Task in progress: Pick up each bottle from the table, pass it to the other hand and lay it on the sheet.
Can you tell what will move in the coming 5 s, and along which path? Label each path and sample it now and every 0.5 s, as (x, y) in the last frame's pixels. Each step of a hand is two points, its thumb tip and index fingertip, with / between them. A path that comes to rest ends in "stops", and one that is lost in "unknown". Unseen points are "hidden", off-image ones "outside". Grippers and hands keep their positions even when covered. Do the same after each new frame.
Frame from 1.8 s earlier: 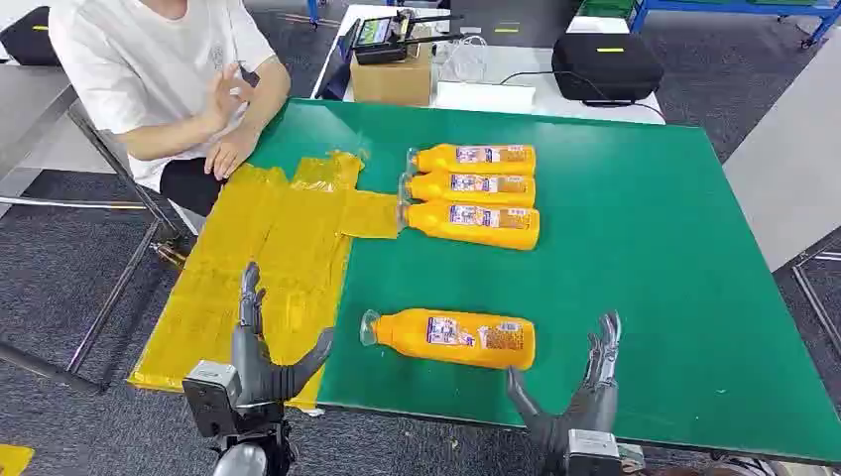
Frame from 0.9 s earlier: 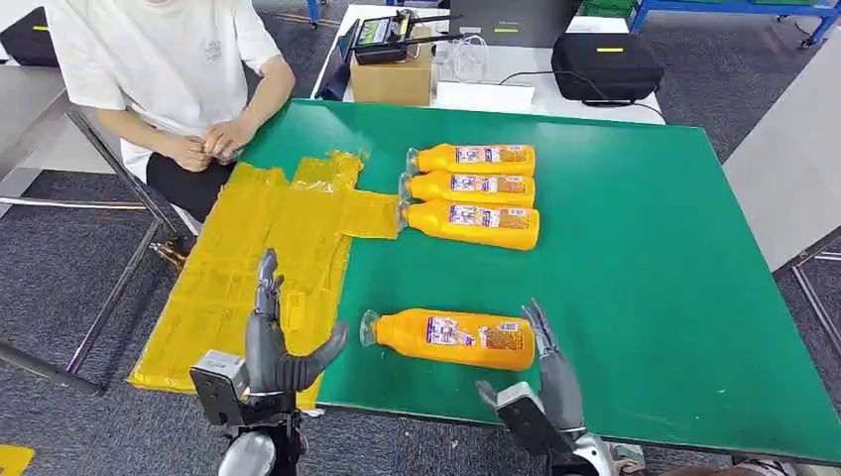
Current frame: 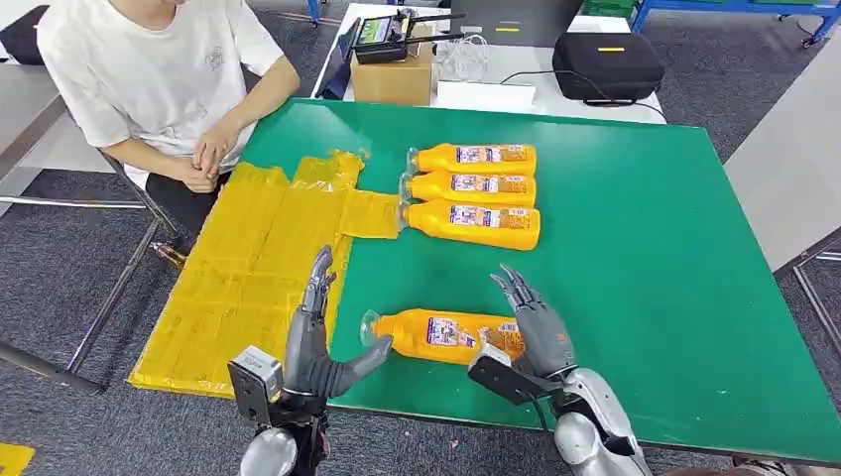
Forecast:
orange detergent bottle: (453, 338) (453, 338) (449, 330) (433, 323) (418, 318) (409, 314) (478, 256) (481, 250) (408, 271) (365, 290) (368, 306)
left robot hand: (389, 338)/(327, 246) (397, 342)/(338, 249) (398, 341)/(340, 250) (395, 339)/(335, 251) (388, 337)/(325, 252) (374, 333)/(305, 251) (258, 295)/(125, 234) (335, 346)/(276, 242) (349, 336)/(286, 251) (359, 339)/(298, 255) (362, 363)/(314, 252)
right robot hand: (481, 358)/(493, 274) (476, 358)/(478, 289) (489, 360)/(493, 292) (477, 350)/(474, 293) (467, 348)/(459, 295) (463, 355)/(457, 296) (490, 327)/(531, 267) (488, 326)/(536, 267) (429, 347)/(468, 275) (390, 363)/(425, 287) (380, 372)/(419, 304)
human hand on the right: (196, 162)/(205, 175) (202, 174)/(213, 185) (208, 179)/(213, 191) stops

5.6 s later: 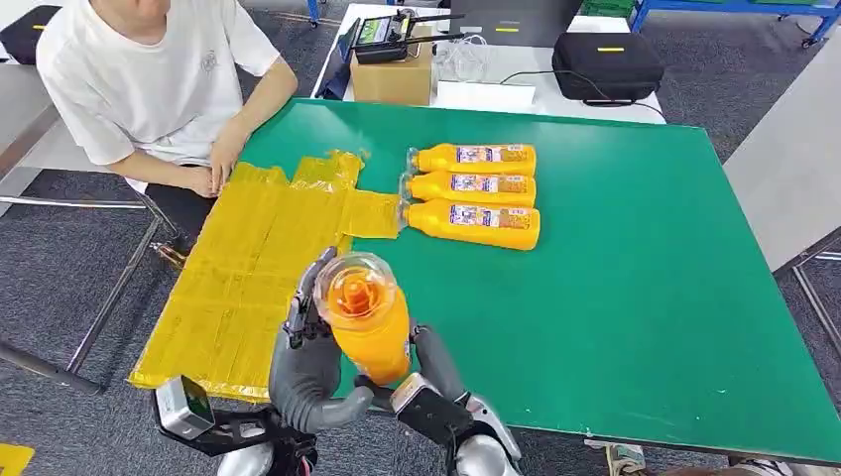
orange detergent bottle: (371, 325) (359, 337) (347, 344) (341, 340) (341, 329) (324, 324) (300, 329) (282, 327) (275, 319) (279, 295) (279, 246)
orange detergent bottle: (473, 224) (473, 224) (473, 224) (473, 224) (473, 224) (473, 224) (473, 224) (473, 224) (476, 259) (479, 316) (476, 332)
left robot hand: (367, 391)/(332, 249) (376, 388)/(341, 255) (375, 384)/(347, 261) (364, 378)/(347, 281) (373, 356)/(322, 292) (360, 346)/(297, 291) (338, 348)/(304, 291) (319, 346)/(315, 291) (314, 337)/(324, 281) (305, 317)/(283, 260) (268, 287)/(169, 235)
right robot hand: (368, 384)/(413, 325) (377, 383)/(386, 313) (381, 383)/(367, 307) (375, 391)/(367, 303) (360, 388)/(381, 291) (425, 362)/(451, 274) (453, 355)/(490, 274) (451, 356)/(504, 279) (444, 358)/(507, 282) (454, 363)/(509, 288) (482, 374)/(517, 300)
human hand on the left: (214, 176)/(217, 189) (214, 176)/(217, 189) (214, 176)/(217, 189) (214, 176)/(217, 189) (214, 176)/(217, 189) (214, 176)/(217, 189) (212, 174)/(216, 188) (300, 178)/(298, 193) (399, 227)/(395, 247) (390, 277)/(394, 298) (331, 231)/(340, 250)
human hand on the right: (210, 178)/(215, 191) (210, 178)/(215, 191) (210, 178)/(215, 191) (210, 178)/(215, 191) (209, 178)/(214, 191) (209, 178)/(214, 191) (208, 177)/(213, 190) (214, 163)/(219, 176) (223, 149)/(228, 162) (225, 151)/(230, 164) (221, 156)/(226, 168)

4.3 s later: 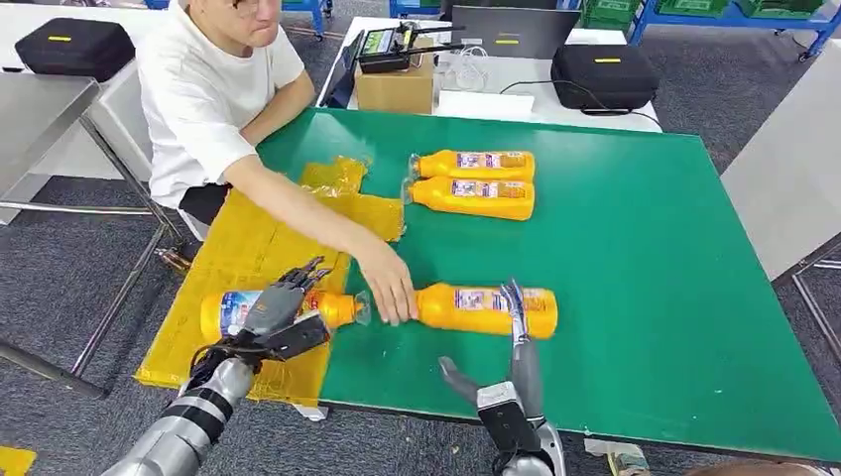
orange detergent bottle: (279, 314) (279, 266) (279, 217) (278, 188) (275, 187) (273, 186) (273, 188) (274, 191) (276, 191) (273, 187) (272, 185)
orange detergent bottle: (480, 309) (477, 326) (475, 342) (471, 351) (466, 346) (461, 341) (455, 332) (455, 319) (468, 317) (547, 287) (581, 279)
left robot hand: (319, 329)/(328, 270) (283, 299)/(214, 245) (247, 269)/(100, 220) (238, 254)/(50, 203) (272, 261)/(97, 198) (306, 268)/(144, 193) (324, 271)/(175, 190) (340, 276)/(212, 185) (367, 291)/(277, 195) (387, 326)/(342, 235) (384, 334)/(340, 245)
right robot hand: (443, 359)/(506, 284) (471, 370)/(514, 295) (499, 380)/(522, 306) (511, 385)/(522, 311) (499, 381)/(511, 307) (486, 376)/(499, 303) (477, 365)/(489, 298) (476, 348)/(489, 293) (489, 349)/(501, 295) (524, 335)/(575, 296) (540, 328)/(604, 300)
human hand on the left: (414, 296)/(415, 317) (355, 249)/(361, 269) (296, 203)/(307, 221) (253, 173)/(267, 191) (237, 170)/(246, 188) (220, 166)/(226, 185) (213, 167)/(218, 186) (214, 171)/(218, 189) (216, 170)/(221, 189) (211, 164)/(218, 185) (210, 163)/(217, 184)
human hand on the right: (227, 149)/(231, 162) (223, 154)/(228, 166) (218, 159)/(224, 171) (214, 160)/(221, 172) (211, 156)/(218, 168) (208, 152)/(215, 163) (206, 153)/(215, 165) (208, 158)/(217, 170) (209, 157)/(217, 169) (205, 152)/(214, 164) (203, 149)/(212, 161)

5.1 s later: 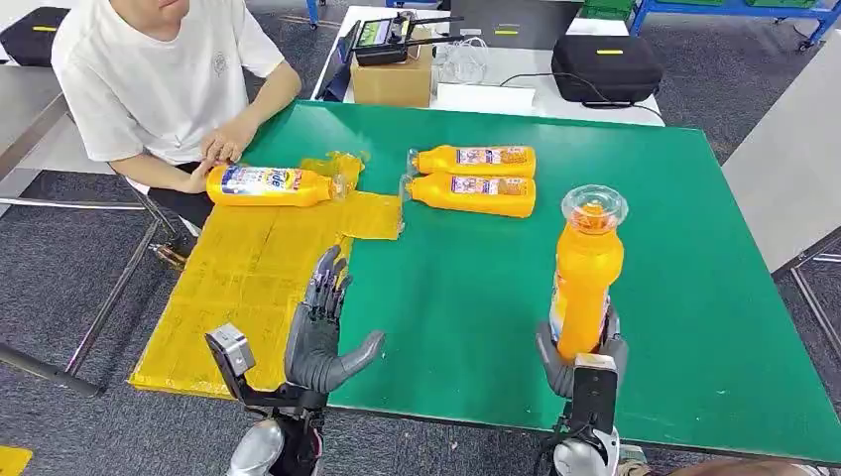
orange detergent bottle: (585, 279) (390, 308) (378, 316) (376, 316) (387, 320) (370, 305) (316, 311) (301, 316) (307, 314) (310, 307) (310, 307)
orange detergent bottle: (472, 193) (472, 193) (472, 193) (472, 193) (472, 193) (472, 193) (476, 219) (472, 293) (479, 318) (489, 329) (491, 333)
left robot hand: (382, 334)/(336, 246) (393, 348)/(342, 270) (401, 362)/(372, 250) (401, 354)/(388, 268) (409, 356)/(399, 273) (387, 338)/(362, 271) (329, 342)/(331, 282) (313, 342)/(326, 291) (320, 331)/(334, 274) (346, 340)/(350, 270) (351, 317)/(297, 227)
right robot hand: (541, 327)/(607, 301) (401, 359)/(424, 293) (389, 366)/(411, 302) (391, 368)/(408, 306) (385, 373)/(409, 281) (395, 381)/(427, 296) (426, 388)/(459, 308) (433, 385)/(468, 305) (435, 374)/(470, 302) (451, 369)/(475, 305) (446, 378)/(476, 308)
human hand on the left: (210, 163)/(217, 184) (212, 162)/(217, 184) (212, 162)/(217, 184) (209, 162)/(216, 183) (226, 97)/(231, 109) (406, 146)/(406, 163) (464, 195)/(474, 209) (465, 267)/(475, 286) (466, 279)/(474, 302) (471, 294)/(481, 318) (343, 291)/(341, 311)

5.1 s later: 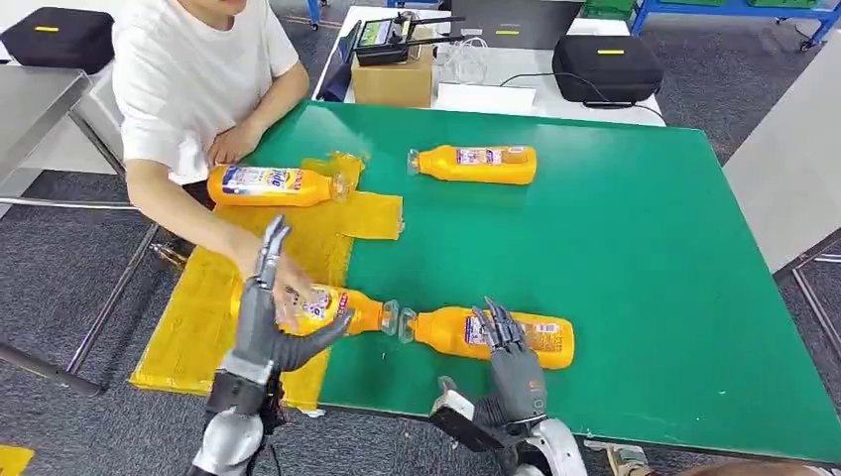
orange detergent bottle: (310, 308) (289, 274) (268, 240) (255, 220) stops
orange detergent bottle: (491, 334) (488, 329) (484, 324) (478, 315) (468, 300) (464, 291) (458, 285) (525, 266) (532, 259) (420, 275) (344, 294)
orange detergent bottle: (474, 164) (474, 164) (474, 164) (473, 165) (471, 166) (470, 168) (476, 166) (477, 165) (475, 191) (471, 258) (468, 318)
left robot hand: (351, 310)/(282, 217) (343, 306)/(264, 211) (336, 301)/(246, 205) (333, 298)/(238, 201) (337, 297)/(243, 199) (341, 296)/(251, 199) (356, 303)/(283, 216) (389, 327)/(331, 234) (409, 346)/(358, 247) (407, 352)/(349, 255) (404, 352)/(351, 244)
right robot hand: (444, 380)/(476, 309) (468, 367)/(495, 299) (492, 355)/(514, 289) (500, 343)/(519, 281) (486, 331)/(503, 276) (487, 320)/(499, 273) (481, 331)/(498, 281) (516, 319)/(562, 276) (512, 313)/(568, 269) (433, 328)/(464, 263) (384, 349)/(392, 265)
human hand on the left: (311, 289)/(306, 308) (271, 238)/(270, 254) (231, 186)/(234, 200) (206, 159)/(212, 172) (205, 168)/(211, 180) (206, 171)/(210, 183) (205, 139)/(208, 150) (345, 128)/(344, 141) (450, 153)/(449, 168) (449, 222)/(455, 237) (438, 277)/(448, 298)

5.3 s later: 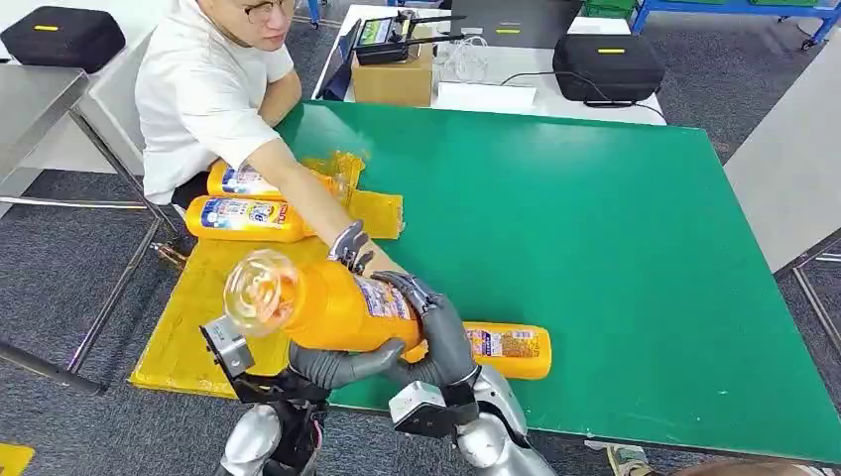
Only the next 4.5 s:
orange detergent bottle: (332, 306) (328, 268) (331, 275) (333, 281) (335, 288) (296, 282) (279, 283) stops
left robot hand: (401, 345)/(360, 222) (382, 301)/(355, 229) (365, 304)/(352, 239) (348, 307)/(350, 250) (331, 310)/(347, 260) (297, 305)/(304, 256) (285, 307)/(288, 252) (300, 312)/(301, 255) (309, 332)/(294, 257) (290, 295)/(212, 241)
right robot hand: (384, 367)/(376, 275) (356, 376)/(393, 274) (446, 347)/(480, 271) (537, 317)/(567, 268) (627, 288)/(654, 266) (609, 284)/(633, 261) (593, 281)/(615, 257) (582, 279)/(602, 254) (581, 279)/(599, 255) (528, 325)/(554, 261)
human hand on the left: (423, 297)/(432, 326) (240, 84)/(247, 100) (230, 106)/(236, 118) (219, 128)/(225, 137) (208, 150)/(214, 155) (175, 143)/(191, 152) (157, 145)/(178, 156) (185, 197)/(189, 214) (198, 285)/(192, 306) (220, 276)/(219, 310)

